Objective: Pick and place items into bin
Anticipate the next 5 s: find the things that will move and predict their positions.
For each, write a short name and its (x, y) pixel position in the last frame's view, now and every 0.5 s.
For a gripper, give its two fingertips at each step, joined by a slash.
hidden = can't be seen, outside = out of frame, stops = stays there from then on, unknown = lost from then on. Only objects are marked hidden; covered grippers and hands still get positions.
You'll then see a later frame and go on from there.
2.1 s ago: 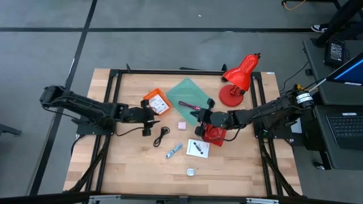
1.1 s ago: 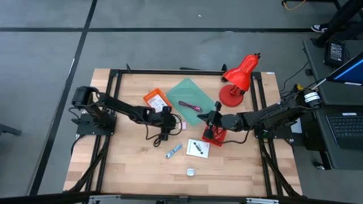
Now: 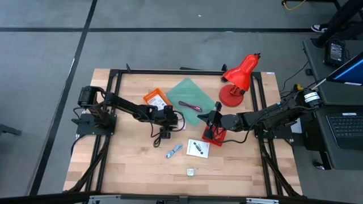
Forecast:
pink charger cube: (182, 126) (182, 126) (182, 126) (182, 126) (181, 126) (180, 120) (180, 114) (181, 112) stops
robot's left gripper: (177, 122)/(176, 127) (177, 123)/(176, 128) (177, 124)/(177, 128) (177, 125)/(177, 127) (177, 125)/(176, 126) (176, 122)/(175, 124) (175, 113)/(175, 115) (177, 111)/(177, 113) stops
robot's right gripper: (198, 116)/(198, 116) (198, 116)/(198, 116) (198, 117)/(198, 117) (198, 117)/(198, 117) (198, 117)/(198, 117) (199, 117)/(199, 117) (196, 121)/(196, 120) (193, 122)/(195, 113) (189, 121)/(191, 109) (184, 121)/(186, 108) (183, 119)/(186, 107)

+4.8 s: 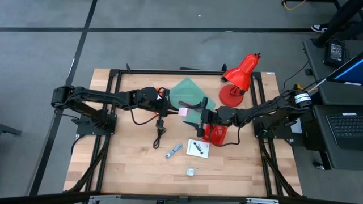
pink charger cube: (183, 112) (183, 112) (184, 111) (184, 112) (185, 113) (188, 117) (200, 121) (211, 126) (214, 130) hidden hidden
robot's left gripper: (179, 111)/(179, 113) (180, 111)/(179, 112) (180, 111)/(179, 112) (178, 109)/(177, 114) (168, 110)/(167, 114) (157, 109)/(157, 111) stops
robot's right gripper: (184, 121)/(186, 108) (183, 117)/(185, 106) (184, 115)/(185, 108) (184, 115)/(185, 109) (184, 117)/(185, 110) (187, 121)/(189, 114) (199, 126)/(201, 120) (210, 131)/(214, 126) (214, 131)/(218, 126) (215, 131)/(219, 126) (214, 129)/(220, 123)

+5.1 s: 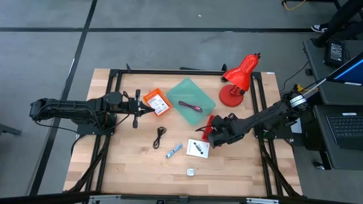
robot's left gripper: (155, 110)/(155, 110) (155, 110)/(155, 110) (155, 111)/(155, 111) (153, 118)/(153, 118) (153, 127)/(153, 128) (157, 130)/(157, 133) (157, 133)/(158, 137) (157, 136)/(159, 139) (157, 138)/(159, 141) stops
robot's right gripper: (214, 129)/(220, 123) (213, 126)/(218, 121) (201, 130)/(202, 129) (193, 138)/(193, 138) (189, 137)/(189, 137) (187, 133)/(187, 133) stops

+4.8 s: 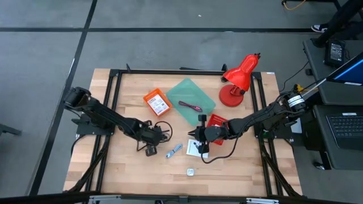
black coiled cable: (160, 138) (161, 135) (162, 130) (165, 122) (173, 110) (182, 101) (182, 98) (182, 96) stops
robot's left gripper: (156, 141)/(156, 141) (158, 136)/(158, 137) (159, 132)/(159, 132) (164, 122)/(163, 122) (172, 112)/(171, 113) (180, 99)/(180, 100) (179, 95)/(179, 96) (182, 90)/(182, 94) (175, 103)/(175, 104) (172, 120)/(172, 120) (172, 138)/(172, 138)
robot's right gripper: (188, 134)/(188, 134) (189, 136)/(189, 136) (186, 136)/(186, 136) (184, 130)/(184, 130) (187, 119)/(187, 119) (190, 112)/(190, 112) (191, 111)/(191, 111) (192, 112)/(192, 112) (192, 114)/(192, 114) (192, 121)/(192, 121) (191, 136)/(191, 136)

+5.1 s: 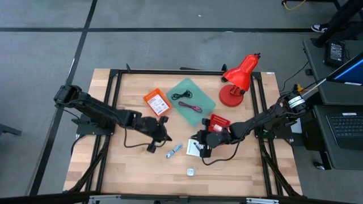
robot's left gripper: (172, 140)/(172, 140) (169, 151)/(169, 151) (169, 152)/(169, 152) (169, 152)/(169, 152) (169, 152)/(169, 152) (169, 152)/(169, 152) (170, 148)/(170, 148) stops
robot's right gripper: (192, 138)/(192, 138) (192, 149)/(192, 149) (195, 159)/(195, 159) (197, 162)/(197, 162) (199, 171)/(199, 171) (196, 174)/(196, 174) (195, 183)/(195, 183) (197, 179)/(197, 178) (195, 178)/(195, 169) (192, 173)/(193, 163) (188, 172)/(188, 162)

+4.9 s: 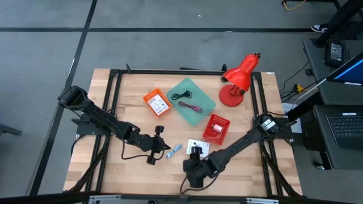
white and green charger: hidden hidden hidden hidden (193, 152) (196, 147) (200, 144) (206, 138) (212, 132) stops
robot's left gripper: (170, 148)/(170, 148) (170, 148)/(170, 148) (170, 148)/(170, 148) (170, 148)/(170, 148) (170, 149)/(170, 149) (169, 149)/(169, 149) (174, 139)/(174, 139) (177, 133)/(177, 133) (179, 122)/(179, 122) stops
robot's right gripper: (188, 172)/(188, 162) (187, 171)/(187, 161) (189, 168)/(188, 163) (190, 166)/(189, 161) (190, 158)/(189, 153) (195, 150)/(195, 145) (199, 147)/(199, 142) (205, 140)/(205, 136) (211, 133)/(213, 128) (213, 133)/(215, 129) (213, 134)/(215, 129)

